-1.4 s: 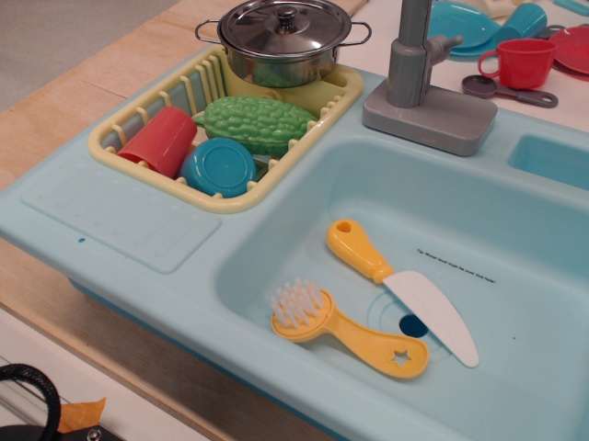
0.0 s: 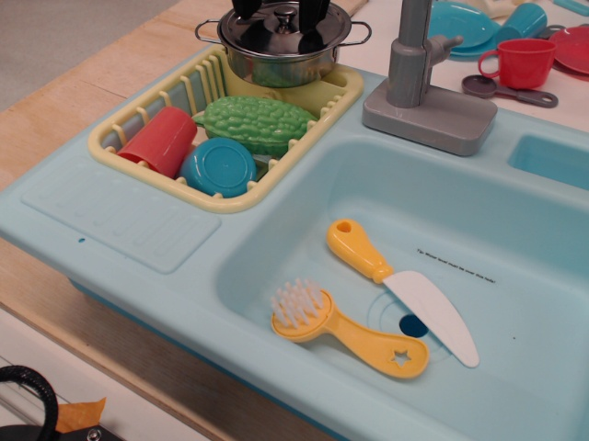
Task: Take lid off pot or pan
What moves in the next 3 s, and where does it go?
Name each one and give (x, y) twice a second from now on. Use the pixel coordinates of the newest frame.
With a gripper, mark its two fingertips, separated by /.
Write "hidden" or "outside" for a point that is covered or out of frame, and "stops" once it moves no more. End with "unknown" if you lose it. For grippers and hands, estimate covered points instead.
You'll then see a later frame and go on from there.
steel pot lid: (284, 26) (275, 28) (272, 3) (229, 54) (185, 105) (160, 147) (153, 181)
steel pot: (283, 44) (274, 46) stops
black robot gripper: (245, 17)/(306, 31) (259, 28)/(287, 31) (260, 6)/(283, 7) (216, 59)/(242, 58) (173, 112)/(201, 109) (147, 155)/(176, 151) (109, 165)/(172, 159)

